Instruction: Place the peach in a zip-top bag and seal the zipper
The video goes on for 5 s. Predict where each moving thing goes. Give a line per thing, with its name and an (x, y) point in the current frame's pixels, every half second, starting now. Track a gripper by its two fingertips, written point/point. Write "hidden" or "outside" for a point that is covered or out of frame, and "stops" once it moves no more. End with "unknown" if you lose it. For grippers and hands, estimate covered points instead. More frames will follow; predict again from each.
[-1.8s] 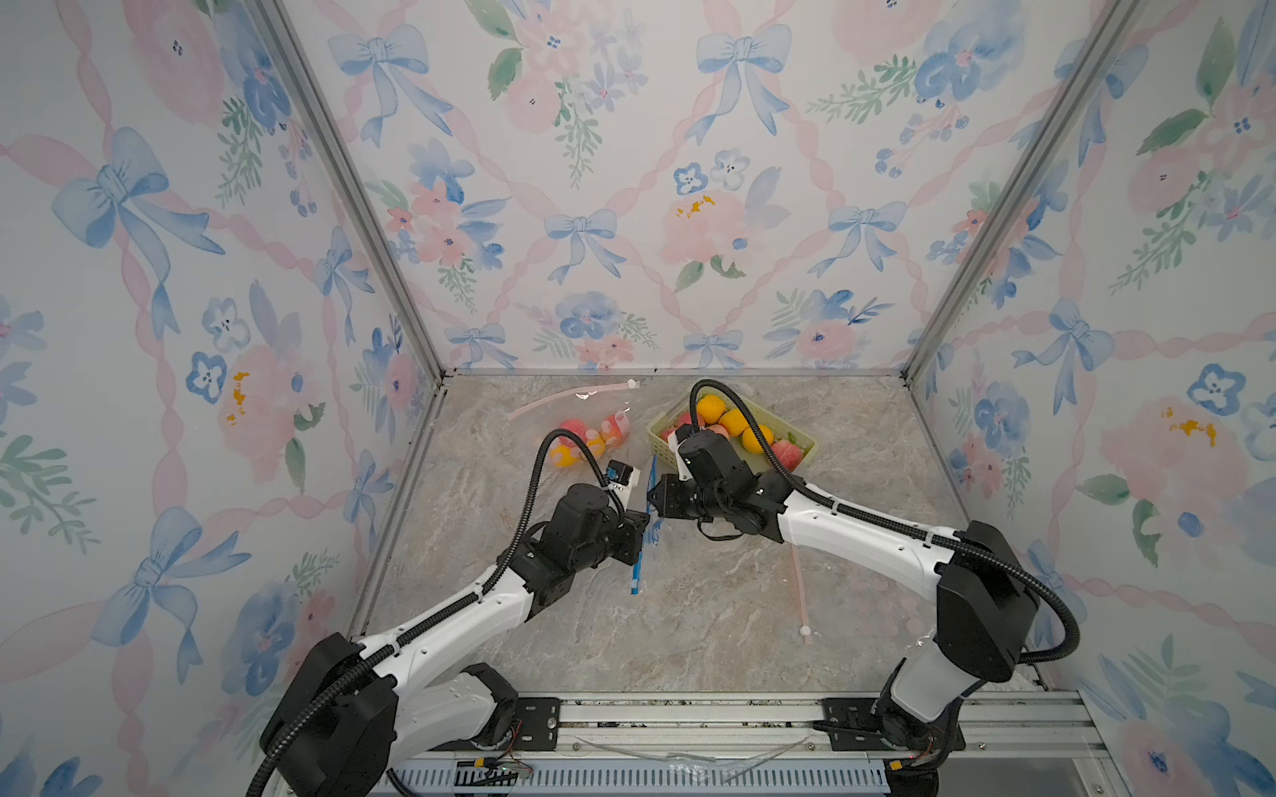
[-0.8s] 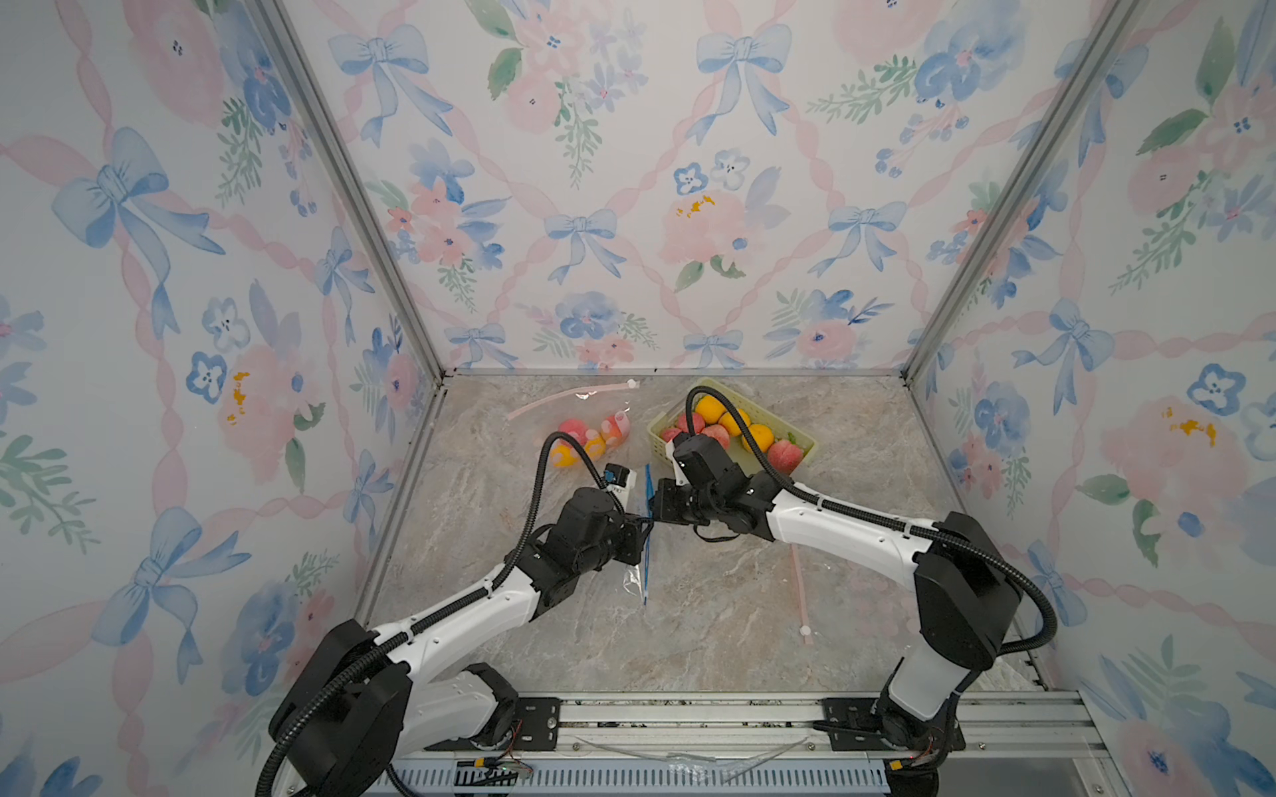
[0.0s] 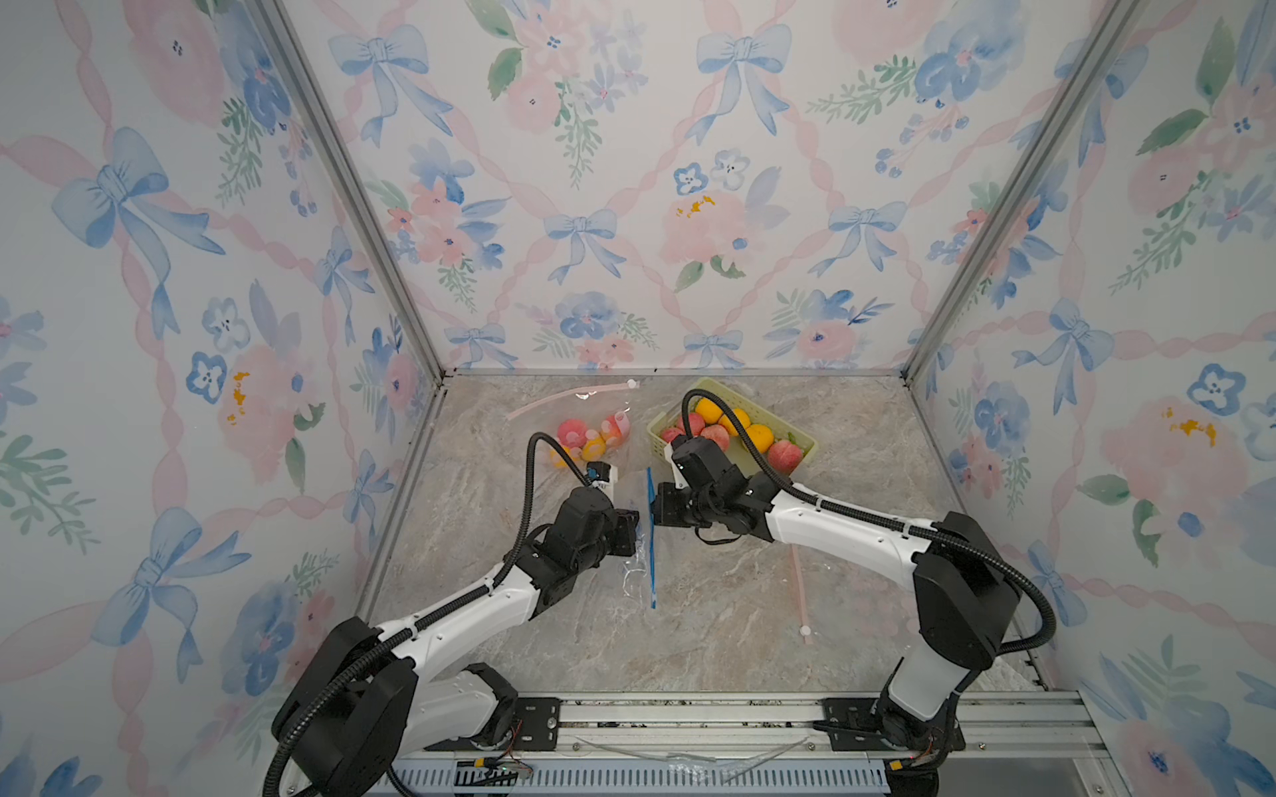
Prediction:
robot's left gripper: (628, 516)/(638, 516) (617, 501)/(645, 499) (617, 502)/(644, 500) (617, 503)/(630, 502) (619, 502)/(619, 502) (620, 503)/(621, 503) (614, 500)/(615, 500) (599, 496)/(606, 496) (603, 502)/(636, 500) (620, 513)/(640, 510) (619, 520)/(620, 520)
robot's right gripper: (650, 509)/(651, 509) (645, 507)/(645, 507) (643, 504)/(643, 504) (639, 513)/(640, 513) (657, 506)/(658, 506) (632, 506)/(651, 503) (621, 529)/(642, 525) (662, 522)/(663, 522) (651, 519)/(652, 519) (643, 517)/(644, 517) (672, 507)/(680, 505)

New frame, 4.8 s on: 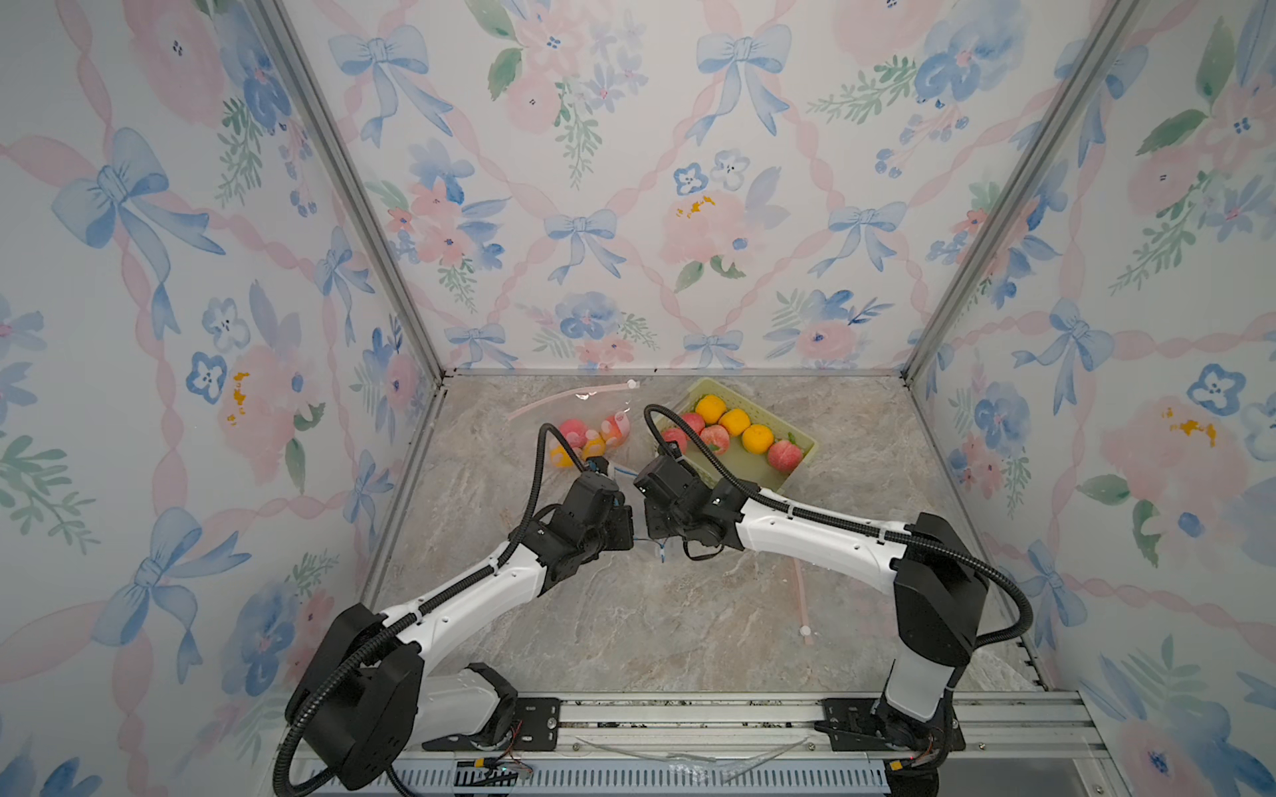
clear zip-top bag with blue zipper: (642, 514) (636, 521) (629, 525) (632, 522) (618, 527) (619, 524) (628, 520) (632, 519) (637, 518) stops
light pink peach: (714, 438) (714, 438) (714, 438) (714, 438) (714, 438) (714, 438) (714, 438) (714, 438) (710, 444) (689, 470) (668, 496)
robot's left gripper: (624, 519)/(625, 519) (618, 517)/(619, 517) (614, 516)/(614, 516) (593, 516)/(594, 516) (594, 511)/(595, 511) (601, 512)/(602, 512) (616, 514)/(616, 514) (622, 514)/(622, 514) (624, 512)/(624, 512) (625, 512)/(626, 512) (634, 506)/(635, 506)
robot's right gripper: (661, 509)/(665, 509) (646, 515)/(670, 509) (616, 528)/(655, 523) (655, 529)/(690, 523) (620, 525)/(660, 516) (656, 472)/(693, 470) (714, 445)/(753, 455) (703, 428)/(738, 442) (706, 438)/(731, 449) (717, 441)/(741, 449) (661, 486)/(685, 482)

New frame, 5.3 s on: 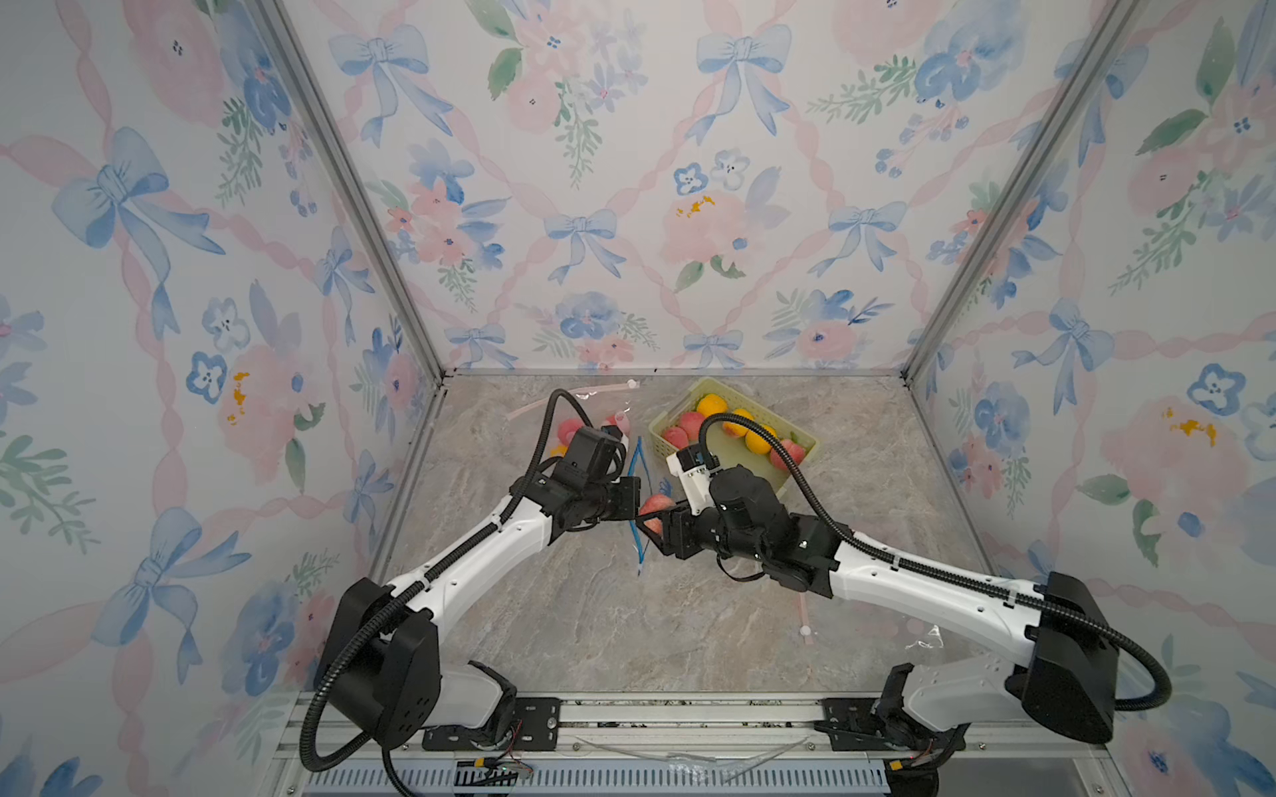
clear zip-top bag with blue zipper: (646, 512) (642, 506) (664, 516) (670, 520) (670, 528) (660, 529) (654, 530) (668, 528) (680, 528) stops
light pink peach: (656, 512) (636, 534) (664, 522) (669, 516) hidden hidden hidden (672, 526) (680, 532) (678, 527) (676, 520)
robot's left gripper: (638, 500)/(638, 500) (643, 495)/(643, 495) (653, 513)/(654, 513) (665, 522)/(666, 522) (657, 519)/(661, 518) (647, 519)/(656, 518) (648, 517)/(648, 517) (664, 510)/(664, 510) stops
robot's right gripper: (636, 522)/(659, 513) (618, 543)/(641, 532) (649, 524)/(674, 520) (657, 501)/(683, 499) (663, 528)/(690, 520) (654, 539)/(683, 526) (644, 535)/(671, 526) (655, 533)/(692, 523) (673, 522)/(709, 513) (697, 528)/(725, 532) (696, 526)/(697, 526)

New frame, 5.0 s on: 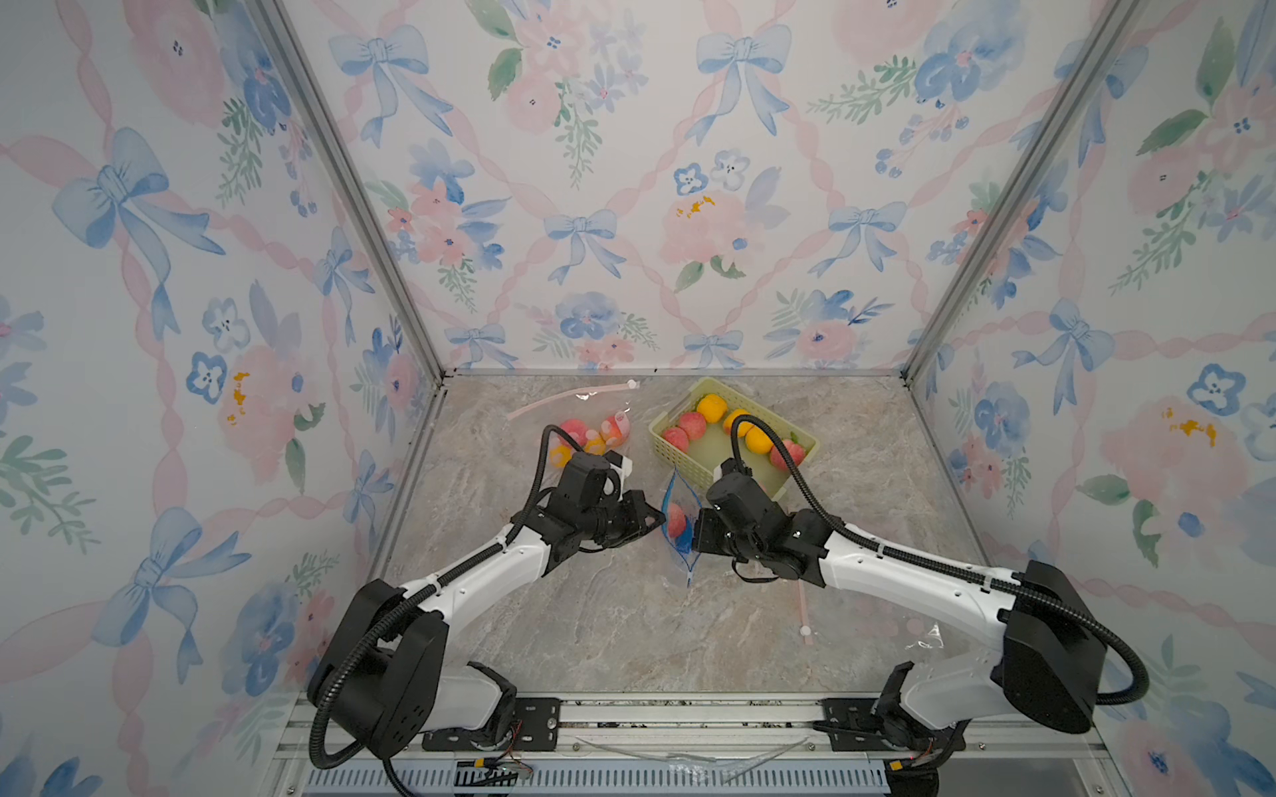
clear zip-top bag with blue zipper: (680, 526) (690, 520) (687, 520) (688, 520) (684, 524) (674, 533) (663, 543) (659, 539) (656, 536) (646, 542) (640, 545)
light pink peach: (676, 520) (688, 512) hidden (680, 512) (674, 515) (663, 524) (657, 535) (654, 531) (652, 528) (644, 532) (640, 531)
robot's left gripper: (663, 520)/(664, 519) (647, 512)/(670, 507) (663, 512)/(685, 508) (659, 506)/(676, 505) (653, 511)/(657, 512) (653, 514)/(653, 514) (646, 523)/(646, 523) (632, 518)/(632, 517) stops
robot's right gripper: (696, 526)/(697, 526) (695, 515)/(696, 515) (693, 517)/(693, 517) (695, 513)/(695, 513) (730, 504)/(731, 504) (686, 517)/(709, 512) (659, 545)/(699, 542) (645, 575)/(687, 570) (699, 550)/(732, 545) (661, 543)/(698, 535) (711, 456)/(746, 457)

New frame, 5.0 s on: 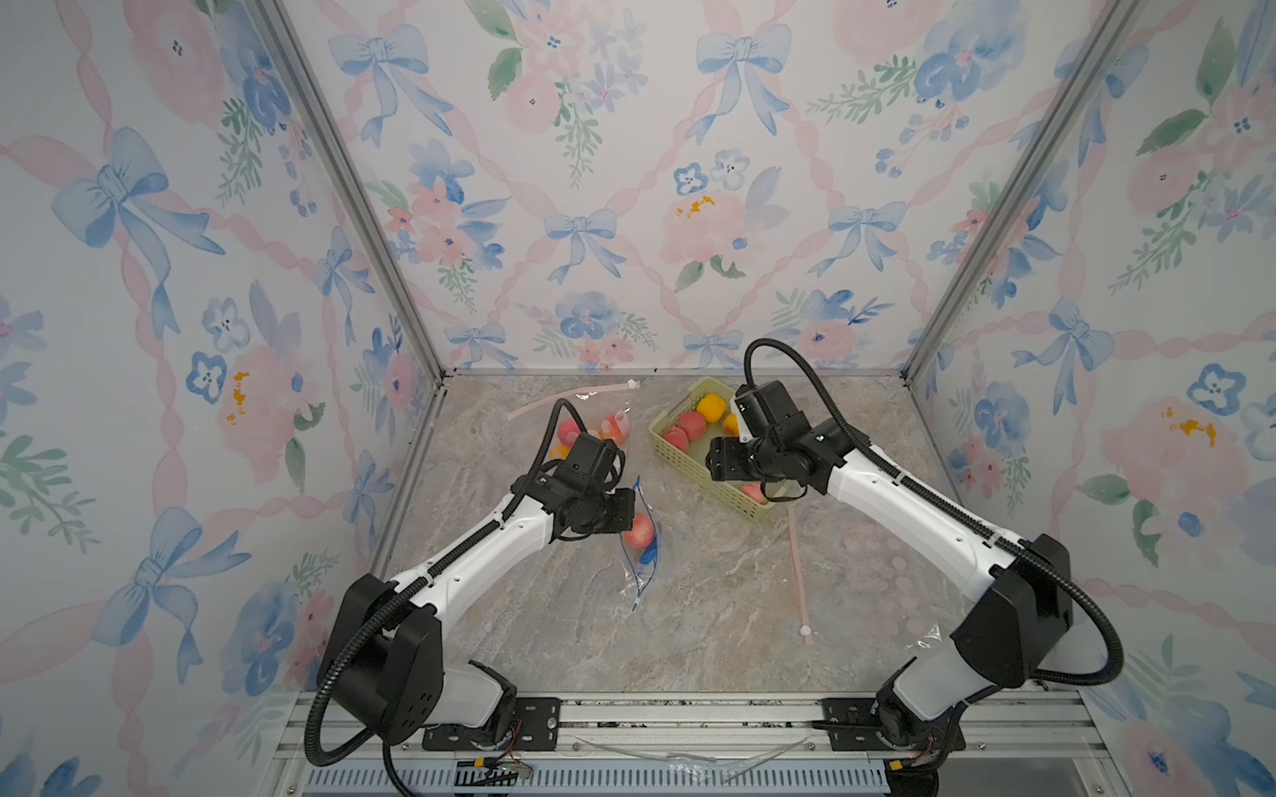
clear zip-top bag with blue zipper: (640, 546) (642, 536) (644, 532) (644, 530) (646, 530) (650, 530) (654, 530) (652, 527) (651, 521) (656, 514) (663, 509)
reddish pink peach: (690, 424) (690, 424) (690, 424) (691, 426) (703, 436) hidden (694, 472) (660, 517) (639, 549) (649, 542) (663, 528)
robot's left gripper: (628, 518)/(628, 518) (631, 511)/(632, 511) (633, 508)/(633, 508) (634, 505)/(634, 505) (634, 507)/(635, 507) (641, 506)/(642, 506) (644, 508)/(645, 508) (643, 508)/(644, 508) (643, 501)/(643, 501) (648, 500)/(649, 500) (654, 507)/(655, 507)
robot's right gripper: (707, 462)/(742, 462) (698, 429)/(733, 438) (680, 409)/(710, 425) (678, 414)/(705, 428) (693, 431)/(716, 439) (715, 436)/(741, 442) (686, 467)/(712, 466) (642, 519)/(668, 513) (617, 556)/(642, 546) (635, 538)/(659, 534) (653, 520)/(676, 520)

